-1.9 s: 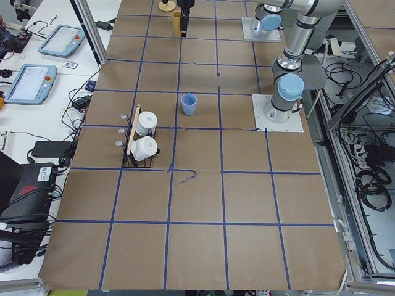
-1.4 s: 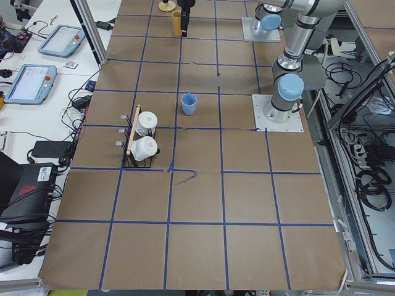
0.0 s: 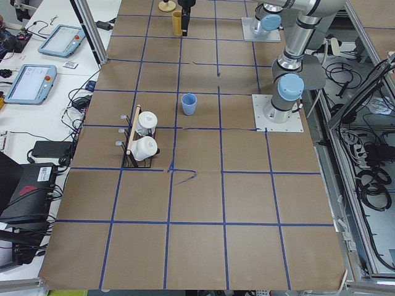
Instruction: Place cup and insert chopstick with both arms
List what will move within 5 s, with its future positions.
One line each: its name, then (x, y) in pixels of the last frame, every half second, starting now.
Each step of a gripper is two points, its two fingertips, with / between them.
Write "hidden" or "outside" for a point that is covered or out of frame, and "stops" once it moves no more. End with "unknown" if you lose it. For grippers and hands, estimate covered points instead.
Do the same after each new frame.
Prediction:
light blue cup: (189, 104) (189, 104) (189, 104) (189, 104) (189, 104) (189, 104) (189, 104) (188, 103) (185, 93) (183, 84) (187, 77)
robot's left gripper: (185, 37)/(186, 25) (185, 37)/(187, 25) (186, 44)/(188, 32) (188, 72)/(190, 61) (186, 89)/(189, 78) (190, 97)/(193, 86) (191, 99)/(193, 92) (190, 96)/(190, 95) (186, 92)/(186, 92) (183, 79)/(183, 79) (187, 60)/(187, 60)
robot's right gripper: outside outside outside outside outside outside outside outside (187, 2)/outside stops

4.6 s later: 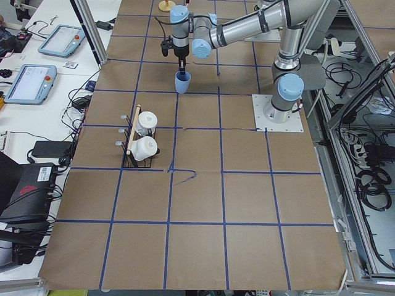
light blue cup: (183, 82) (189, 76) (194, 69) (200, 63) stops
robot's left gripper: (183, 76)/(183, 75) (189, 58)/(189, 58) (199, 53)/(199, 53) (201, 55)/(201, 55) (199, 56)/(198, 49) (189, 42)/(189, 31) (190, 33)/(191, 21) (189, 37)/(189, 24) (187, 38)/(188, 25) stops
robot's right gripper: (188, 3)/outside (188, 3)/outside (188, 4)/outside (191, 7)/outside (191, 8)/(189, 2) (190, 7)/(189, 4) (190, 7)/(189, 5) (190, 7)/(189, 5) (189, 6)/(189, 5) (188, 1)/(188, 1) outside

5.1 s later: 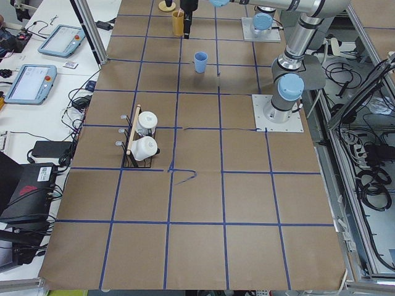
pink chopstick: (181, 7) hidden hidden hidden (195, 22) (198, 27) (203, 37) (204, 42) (204, 48) (204, 52) (204, 54)
robot's right gripper: outside outside outside outside outside (206, 15)/(206, 14) (211, 23)/(211, 22) (212, 32)/(212, 31) (212, 36)/(212, 36) (211, 40)/(211, 39) (211, 41)/(211, 41)

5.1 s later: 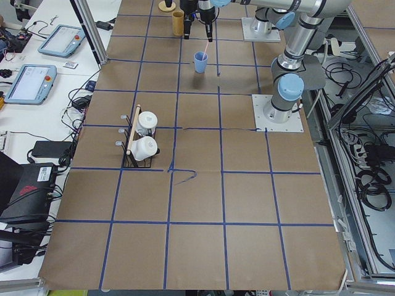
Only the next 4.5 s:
robot's right gripper: (211, 42)/(211, 41) (208, 45)/(208, 44) (203, 42)/(203, 35) (193, 25)/(191, 16) (183, 1)/outside outside outside stops

